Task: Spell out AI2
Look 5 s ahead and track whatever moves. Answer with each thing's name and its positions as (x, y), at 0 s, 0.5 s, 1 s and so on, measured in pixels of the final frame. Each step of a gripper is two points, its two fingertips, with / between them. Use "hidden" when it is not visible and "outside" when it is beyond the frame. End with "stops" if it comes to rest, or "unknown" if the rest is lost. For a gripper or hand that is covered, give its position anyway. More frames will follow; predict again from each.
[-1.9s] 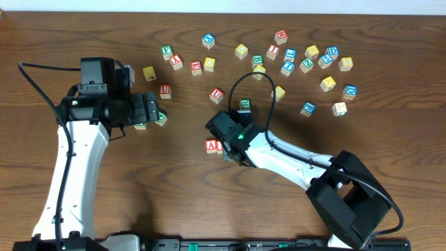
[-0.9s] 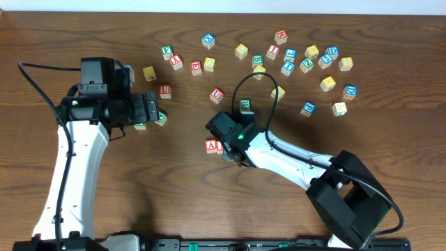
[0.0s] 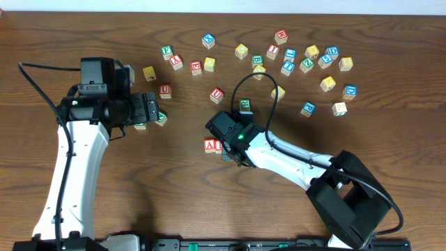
robot's left gripper: (123, 112)/(156, 107) (123, 112)/(156, 107) (122, 108)/(156, 103) (139, 110)/(141, 109) (174, 119)/(176, 119) (184, 120)/(185, 120) (192, 120)/(194, 120) (194, 121)/(195, 121) (207, 126)/(208, 127) (206, 128)/(207, 128) (205, 131)/(206, 131)
robot's right gripper: (240, 148)/(240, 148) (258, 138)/(258, 138) (259, 106)/(259, 106) (278, 106)/(279, 106) (308, 95)/(309, 95) (310, 91)/(310, 91) (313, 90)/(315, 90) (311, 91)/(313, 91) stops

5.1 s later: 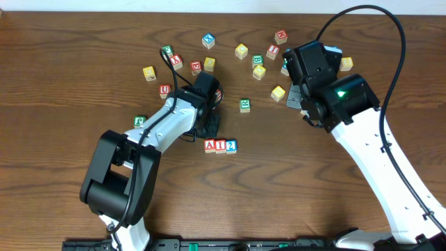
robot's left gripper: (205, 131)/(206, 132) (210, 134)/(211, 134) (209, 136)/(211, 136) (210, 135)/(211, 136) (212, 132)/(213, 132) (215, 130)/(216, 130) (215, 133)/(216, 133) (214, 136)/(215, 136) (213, 137)/(214, 137) (215, 134)/(216, 134) (223, 139)/(224, 139)

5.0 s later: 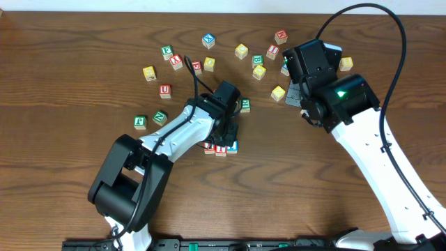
robot's left gripper: (223, 139)/(224, 139) (224, 137)/(225, 137) (217, 131)/(218, 131) (206, 130)/(207, 131) (212, 154)/(213, 154) (219, 155)/(220, 156) (216, 163)/(217, 163) (216, 163)/(218, 163) (218, 161)/(219, 161) (221, 157)/(222, 157) (222, 155)/(223, 155)
robot's right gripper: (310, 88)/(310, 88) (310, 88)/(310, 88) (310, 88)/(310, 88) (309, 88)/(309, 88) (313, 89)/(313, 89) (323, 93)/(323, 93) (323, 89)/(323, 89) (325, 88)/(325, 88) stops

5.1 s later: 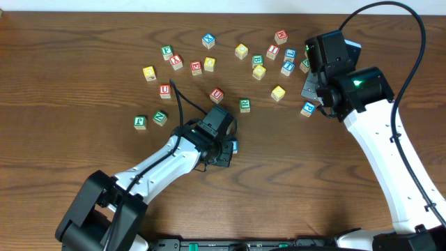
robot's left gripper: (222, 155)/(223, 155) (222, 154)/(224, 154) (222, 153)/(223, 154) (223, 154)/(224, 154) (228, 161)/(229, 162) (209, 151)/(210, 151) (193, 144)/(194, 144) (193, 147)/(194, 147) (198, 147)/(199, 147) stops

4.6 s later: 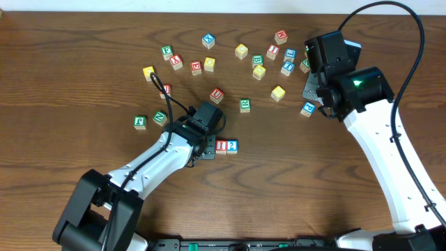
robot's left gripper: (198, 147)/(200, 147) (200, 147)/(201, 147) (201, 146)/(203, 146) (202, 146)/(203, 146) (203, 146)/(204, 146) (203, 146)/(204, 146) (203, 146)/(204, 147) (204, 146)/(205, 146) (196, 150)/(197, 150) (201, 160)/(202, 160) (209, 162)/(210, 163)

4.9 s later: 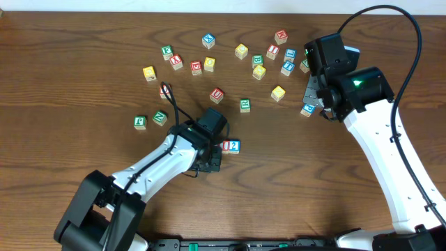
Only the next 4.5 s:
robot's left gripper: (207, 164)/(208, 164) (212, 158)/(213, 158) (212, 158)/(213, 158) (213, 156)/(214, 156) stops

